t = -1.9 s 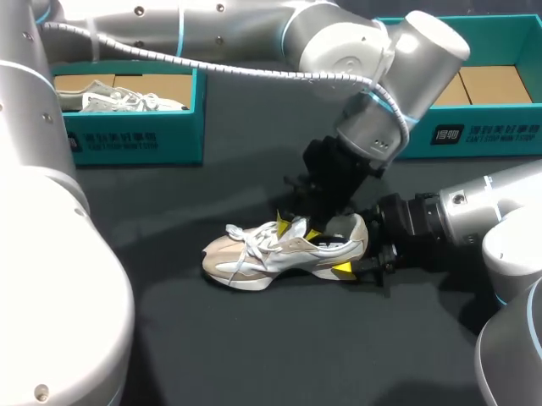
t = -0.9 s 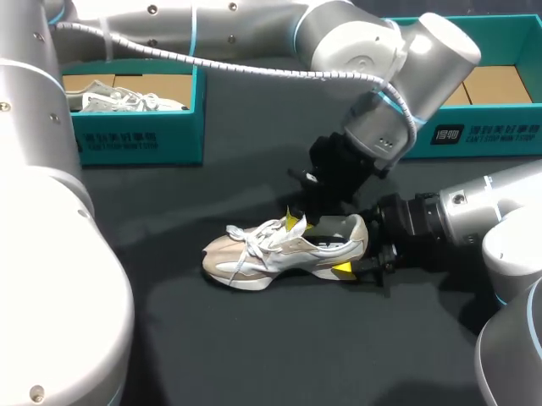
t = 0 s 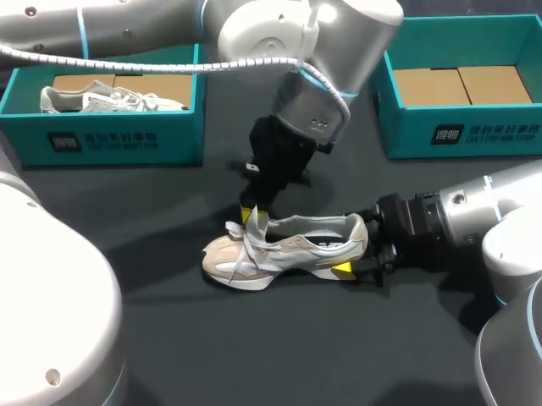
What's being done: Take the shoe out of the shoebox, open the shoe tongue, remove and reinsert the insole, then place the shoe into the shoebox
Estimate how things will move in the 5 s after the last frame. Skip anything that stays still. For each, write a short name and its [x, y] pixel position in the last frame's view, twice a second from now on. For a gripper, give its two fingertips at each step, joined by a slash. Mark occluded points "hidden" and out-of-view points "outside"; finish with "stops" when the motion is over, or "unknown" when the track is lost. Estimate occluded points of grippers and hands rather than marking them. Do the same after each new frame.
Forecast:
robot's left gripper: [245, 219]/[247, 219] [221, 226]/[237, 229] [208, 230]/[233, 235] [192, 238]/[217, 243] [206, 217]/[230, 221] [233, 191]/[264, 199] [279, 189]/[280, 190] [286, 187]/[286, 187] [291, 206]/[291, 206] [288, 205]/[288, 205] [300, 214]/[300, 214]

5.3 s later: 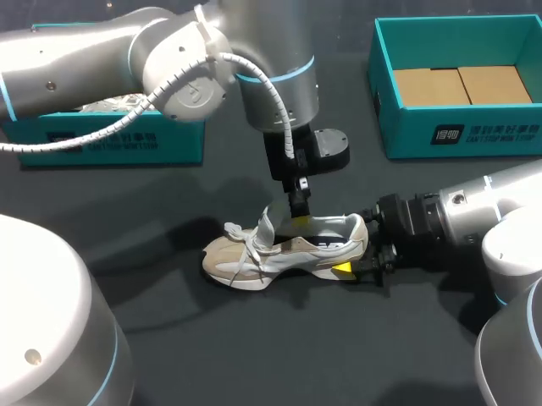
black and blue insole: [289, 251] [289, 251] [289, 251] hidden hidden hidden hidden [289, 244] [293, 239] [298, 234] [301, 233]
robot's left gripper: [303, 224]/[303, 224] [316, 229]/[316, 229] [317, 243]/[317, 243] [301, 251]/[301, 251] [302, 251]/[303, 263] [305, 252]/[306, 258] [304, 249]/[305, 250] [297, 242]/[297, 243] [303, 234]/[303, 235] [313, 227]/[314, 228] [325, 218]/[329, 233]

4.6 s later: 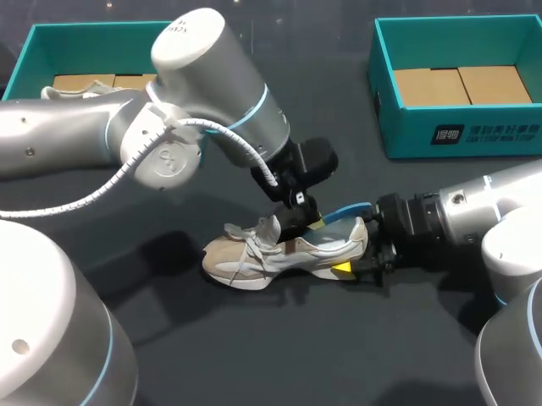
black and blue insole: [299, 233] [302, 233] [302, 233] [302, 233] [304, 230] [308, 225] [319, 214] [331, 198] [337, 191] [306, 203] [284, 208]
robot's left gripper: [318, 226]/[318, 227] [324, 216]/[330, 236] [324, 214]/[332, 241] [328, 216]/[335, 241] [331, 221]/[335, 236] [340, 223]/[340, 225] [357, 214]/[357, 216] [347, 210]/[347, 212] [368, 180]/[369, 182] [332, 188]/[333, 189] [306, 195]/[307, 196]

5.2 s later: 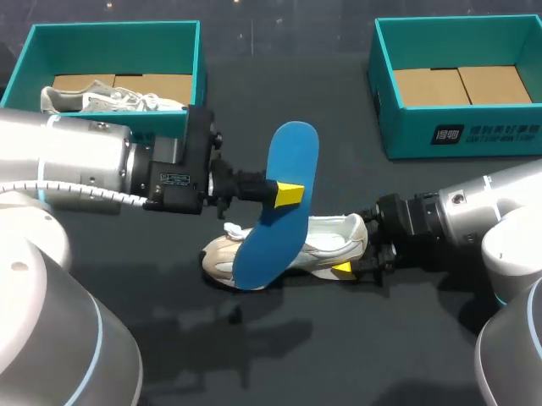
black and blue insole: [278, 208] [263, 209] [261, 210] stops
robot's left gripper: [301, 192]/[302, 194] [282, 192]/[282, 194] [279, 195]/[279, 197] stops
robot's right gripper: [333, 270]/[330, 236] [333, 270]/[330, 236] [333, 270]/[330, 236] [337, 272]/[335, 233] [348, 268]/[346, 230] [352, 263]/[351, 226] [351, 264]/[350, 228] [346, 261]/[350, 223] [349, 259]/[352, 220] [345, 259]/[347, 218] [335, 244]/[335, 203]

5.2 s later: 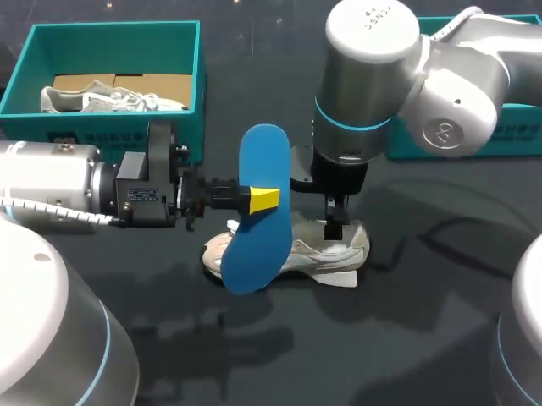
beige and white sneaker: [287, 254] [287, 254] [287, 254] [289, 251] [292, 249] [293, 246] [293, 242] [293, 238] [291, 240] [290, 243] [290, 245]
robot's right gripper: [329, 241]/[329, 200] [316, 243]/[315, 205] [309, 251]/[308, 214] [305, 242]/[305, 231] [310, 238]/[310, 236] [315, 234]/[316, 232] [319, 233]/[321, 232] [307, 238]/[309, 238] [307, 242]/[310, 242] [303, 246]/[305, 245] [301, 247]/[306, 247]

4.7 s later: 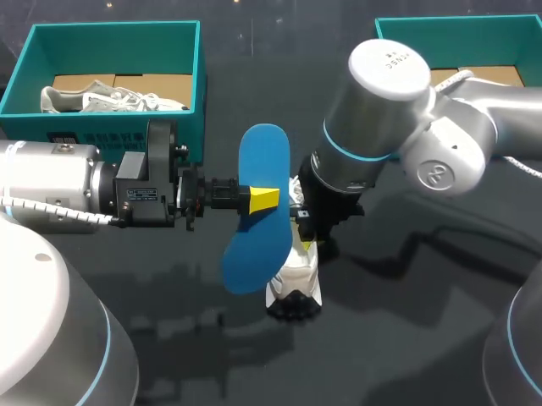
black and blue insole: [258, 211] [258, 211] [258, 211] [263, 189] [263, 189] [263, 192] [262, 190] [272, 176] [285, 173] [298, 170] [304, 172]
robot's left gripper: [277, 195]/[278, 197] [277, 195]/[278, 197] [277, 195]/[278, 197] [280, 183]/[280, 185] [279, 183]/[280, 186] [276, 200]/[276, 203] [274, 210]/[275, 212] [284, 196]/[285, 198] [298, 194]/[298, 195] [311, 190]/[311, 192] [319, 190]/[318, 192]
robot's right gripper: [305, 247]/[307, 247] [291, 243]/[308, 243] [293, 229]/[336, 237] [294, 210]/[333, 223] [318, 202]/[349, 220] [325, 182]/[347, 203] [336, 168]/[351, 193] [343, 163]/[352, 188] [328, 150]/[338, 182] [305, 146]/[315, 178] [303, 163]/[305, 173]

